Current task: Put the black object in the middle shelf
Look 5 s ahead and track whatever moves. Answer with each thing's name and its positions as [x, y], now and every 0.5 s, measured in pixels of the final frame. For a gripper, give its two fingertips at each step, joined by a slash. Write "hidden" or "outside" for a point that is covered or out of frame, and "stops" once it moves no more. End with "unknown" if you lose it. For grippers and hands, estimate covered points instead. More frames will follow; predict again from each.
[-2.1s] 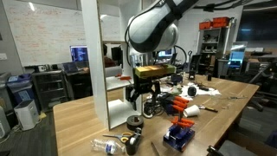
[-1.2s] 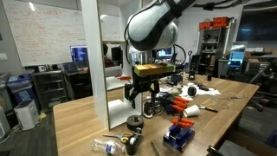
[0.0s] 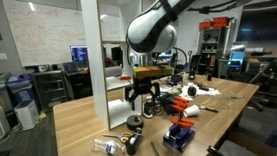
gripper: [153, 106]/[134, 110] [147, 106]/[127, 106] [140, 102]/[122, 99] [132, 111]/[116, 107] [133, 121]/[118, 117] [137, 129]/[123, 126] [140, 132]/[126, 130] [141, 134]/[128, 131] [143, 140]/[130, 138] [142, 143]/[131, 142] [140, 143]/[133, 141]

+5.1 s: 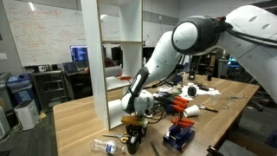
black tape dispenser: [134, 142] [135, 133] [137, 125] [140, 114] [142, 103] [133, 92] [125, 90] [124, 87] [123, 81] [118, 78] [115, 79]
gripper: [141, 142]/[133, 141] [141, 135]/[134, 134] [145, 127]/[137, 126] [149, 115]/[140, 115] [147, 101]/[138, 102] [136, 89]/[127, 90] [127, 87]/[118, 88] [127, 84]/[119, 85] [126, 78]/[118, 78] [119, 76]/[112, 76] [117, 75]/[109, 75]

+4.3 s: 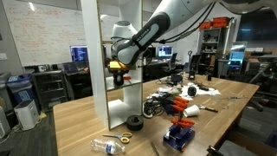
black tape dispenser: [119, 78] [116, 79] [114, 79] [112, 79] [111, 80] [112, 80] [112, 80] [113, 80] stops
gripper: [122, 77]/[114, 77] [118, 75]/[111, 75] [116, 76]/[109, 75] [118, 76]/[108, 75] [119, 77]/[107, 76] [119, 78]/[107, 77] [120, 80]/[108, 80] [124, 83]/[112, 83] [128, 83]/[116, 84] [134, 82]/[121, 84] [144, 81]/[129, 84]

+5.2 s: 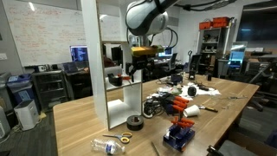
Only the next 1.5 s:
gripper: [149, 79]/[134, 82] [167, 76]/[153, 80] [184, 73]/[172, 79] [184, 74]/[173, 79]

